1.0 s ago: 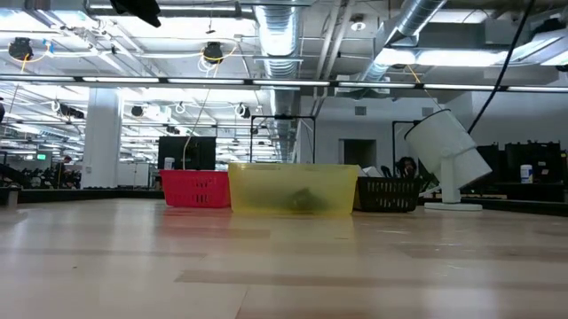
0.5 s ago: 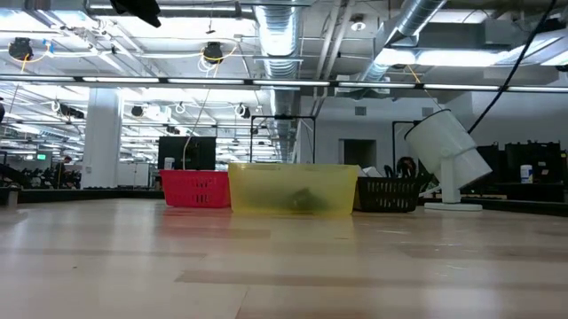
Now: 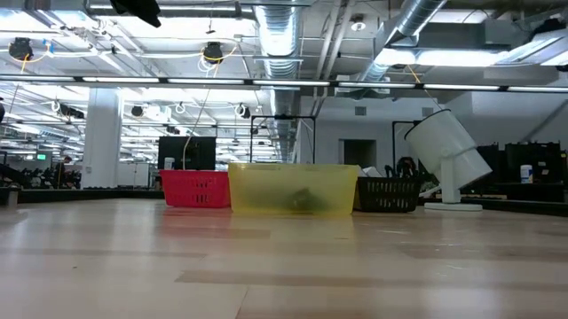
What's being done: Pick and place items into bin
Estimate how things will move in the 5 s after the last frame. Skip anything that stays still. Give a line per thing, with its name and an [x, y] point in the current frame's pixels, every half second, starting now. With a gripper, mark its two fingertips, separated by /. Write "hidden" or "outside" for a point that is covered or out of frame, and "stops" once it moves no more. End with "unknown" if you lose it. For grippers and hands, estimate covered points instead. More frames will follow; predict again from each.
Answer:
robot's left gripper: [160, 27]/[159, 15] [160, 27]/[159, 15] [160, 27]/[159, 15] [160, 27]/[159, 15] [160, 27]/[159, 15] [160, 27]/[159, 15] outside outside [110, 8]/outside [123, 54]/[88, 31] [153, 83]/[143, 71]
robot's right gripper: outside outside outside outside/[566, 31] [559, 49]/[533, 61] [559, 49]/[533, 61] [559, 50]/[533, 62] [560, 52]/[534, 64] stops

